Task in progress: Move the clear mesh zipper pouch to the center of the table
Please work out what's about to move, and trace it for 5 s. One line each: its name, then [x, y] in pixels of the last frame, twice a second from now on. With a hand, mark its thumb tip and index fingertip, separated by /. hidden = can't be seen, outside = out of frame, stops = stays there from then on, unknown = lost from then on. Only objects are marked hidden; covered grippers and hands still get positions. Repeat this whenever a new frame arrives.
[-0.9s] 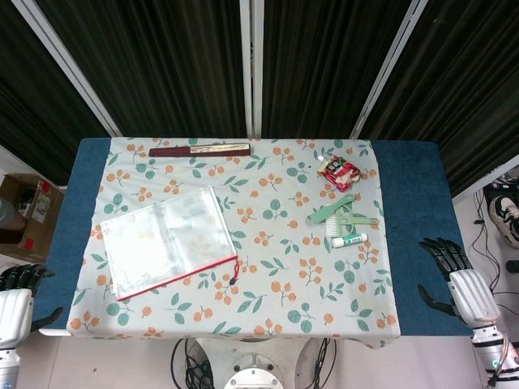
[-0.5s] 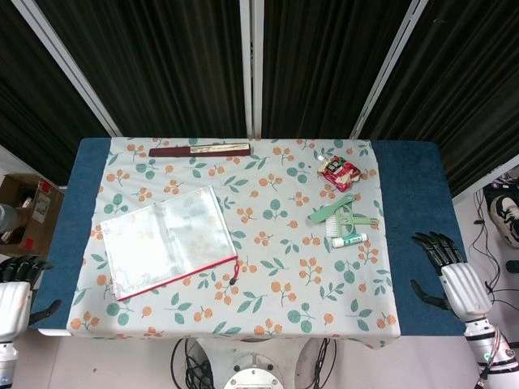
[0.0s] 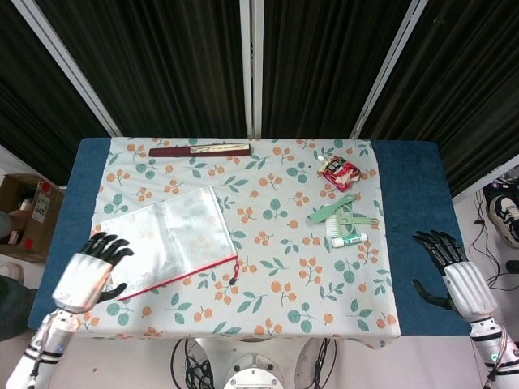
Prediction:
left robot hand: [126, 284]/[133, 253] [220, 277]/[230, 263] [235, 276]/[249, 262] [237, 276]/[251, 262] [236, 276]/[250, 262] [235, 276]/[248, 261] [232, 270]/[242, 258] [218, 257]/[223, 249] [206, 252]/[208, 246] [201, 255]/[201, 247] [201, 256]/[201, 249]
right robot hand: [414, 280]/[413, 236] [421, 280]/[421, 236] [424, 279]/[424, 235] [425, 279]/[427, 235] [426, 279]/[428, 235] [427, 280]/[428, 235] [415, 276]/[412, 233] [372, 262]/[358, 221] [314, 251]/[288, 214] [255, 249]/[227, 221] [220, 254]/[196, 233]

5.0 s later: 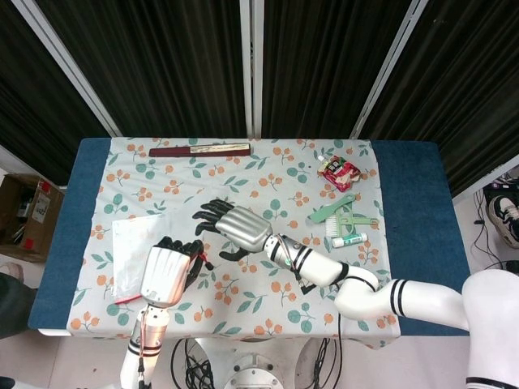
clear mesh pouch with red zipper: [161, 242] [162, 243] [165, 246] [175, 246] [185, 239] [194, 232] [205, 226] [220, 224] [233, 226] [239, 237] [255, 242]
left robot hand: [201, 256]/[201, 249] [199, 256]/[199, 248] [195, 254]/[196, 247] [196, 254]/[197, 246] [200, 254]/[201, 246] [196, 254]/[197, 247] [189, 256]/[189, 250] [178, 257]/[177, 251] [165, 256]/[165, 250] [165, 258]/[164, 229] [151, 255]/[146, 215]
right robot hand: [220, 254]/[196, 233] [208, 256]/[192, 239] [203, 254]/[195, 245] [209, 238]/[205, 233] [215, 231]/[212, 226] [223, 231]/[220, 227] [239, 237]/[236, 232] [261, 242]/[257, 237] [278, 244]/[274, 238] [281, 259]/[277, 254] [315, 284]/[289, 239]

